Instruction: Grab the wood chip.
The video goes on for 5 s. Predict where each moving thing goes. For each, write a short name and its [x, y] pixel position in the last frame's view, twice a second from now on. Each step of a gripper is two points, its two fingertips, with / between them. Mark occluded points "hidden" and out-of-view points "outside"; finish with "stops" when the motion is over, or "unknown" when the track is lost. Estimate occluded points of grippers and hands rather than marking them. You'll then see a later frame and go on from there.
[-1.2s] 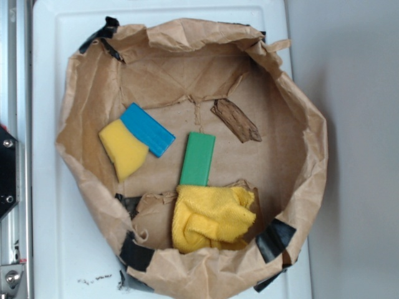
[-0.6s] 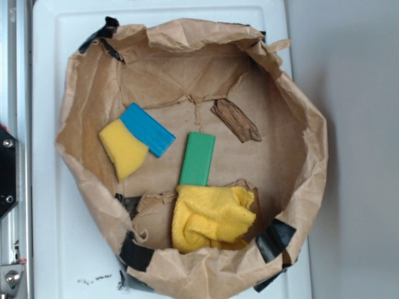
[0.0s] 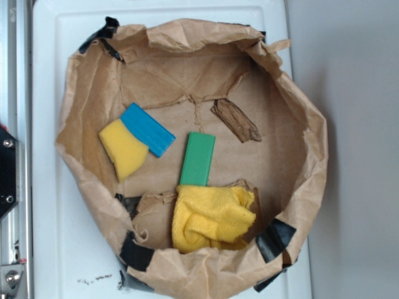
green block: [198, 159] [198, 159] hidden hidden hidden [198, 159] [198, 159] [198, 159] [196, 159] [186, 155] [177, 151]
robot's right gripper: outside outside [102, 171]/[68, 255] [205, 171]/[176, 242] [205, 171]/[176, 242] [208, 127]/[175, 187] [231, 115]/[200, 166] [252, 121]/[223, 171] [255, 121]/[229, 167] [247, 123]/[225, 161] [241, 131]/[226, 157]

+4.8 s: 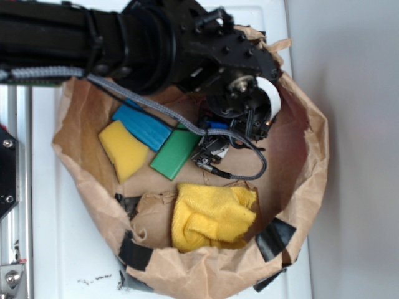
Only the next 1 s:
green block: [177, 151] [174, 154] [165, 161]
robot's right gripper: [241, 130]/[225, 157] [242, 132]/[227, 158] [227, 138]/[212, 168]

